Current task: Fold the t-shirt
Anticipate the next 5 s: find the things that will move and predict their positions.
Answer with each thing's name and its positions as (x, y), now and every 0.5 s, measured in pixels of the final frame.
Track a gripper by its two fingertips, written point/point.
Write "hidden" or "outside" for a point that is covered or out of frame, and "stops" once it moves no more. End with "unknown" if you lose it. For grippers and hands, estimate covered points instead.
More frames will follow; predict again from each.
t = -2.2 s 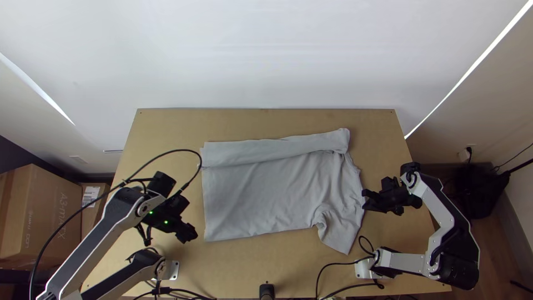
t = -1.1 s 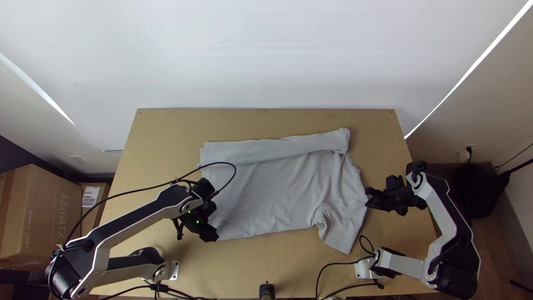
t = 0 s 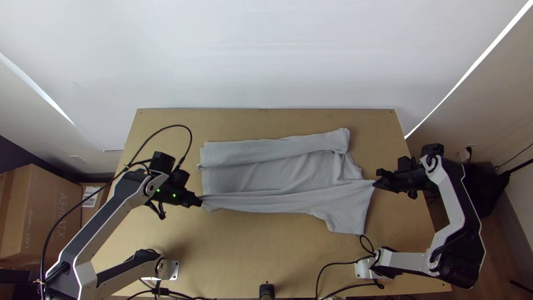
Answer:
grey t-shirt: (286, 178) (283, 167) (281, 159) (281, 157) (281, 157) (281, 157) (279, 157) (269, 158) (259, 158) (249, 157) (242, 156)
robot's left gripper: (198, 204)/(198, 204) (197, 171)/(197, 171) (191, 149)/(210, 150) (192, 144)/(210, 144) (186, 155)/(203, 154) (192, 164)/(207, 161) (213, 162)/(228, 159) (208, 164)/(223, 160) (156, 176)/(170, 168) (162, 147)/(179, 143) (210, 143)/(228, 142)
robot's right gripper: (364, 180)/(381, 189) (360, 154)/(378, 161) (348, 132)/(364, 138) (343, 126)/(359, 133) (357, 121)/(369, 134) (363, 117)/(368, 134) (364, 117)/(368, 134) (361, 125)/(365, 142) (353, 130)/(360, 146) (351, 134)/(359, 148) (356, 137)/(364, 152)

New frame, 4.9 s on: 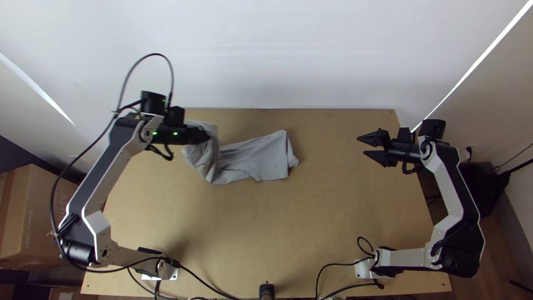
grey t-shirt: (241, 156) (249, 157) (257, 158) (257, 158) (257, 157) (257, 157) (257, 157) (257, 157) (253, 157) (288, 143) (355, 137)
robot's left gripper: (200, 140)/(219, 139) (240, 144)/(260, 143) (270, 150)/(289, 153) (251, 104)/(272, 103) (180, 92)/(204, 86) (132, 98)/(158, 90) (131, 101)/(156, 93) (126, 101)/(152, 93) (122, 101)/(147, 93) (118, 103)/(144, 94) (124, 103)/(150, 96)
robot's right gripper: (355, 136)/(363, 151) (357, 142)/(365, 157) (344, 153)/(357, 166) (298, 151)/(315, 154) (269, 147)/(286, 150) (269, 136)/(286, 141) (294, 130)/(307, 139) (284, 139)/(295, 149) (265, 142)/(278, 150) (298, 131)/(309, 142) (378, 129)/(385, 145)

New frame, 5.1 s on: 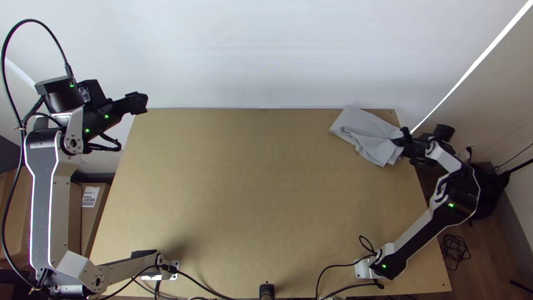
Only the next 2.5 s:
robot's left gripper: (126, 104)/(152, 97) (128, 103)/(154, 97) (106, 105)/(136, 102) (103, 162)/(135, 164) (147, 182)/(171, 182) (148, 185)/(172, 185)
robot's right gripper: (389, 131)/(395, 148) (433, 121)/(447, 138) (491, 96)/(532, 109) (475, 210)/(528, 214) (415, 170)/(444, 174) (375, 179)/(401, 182)

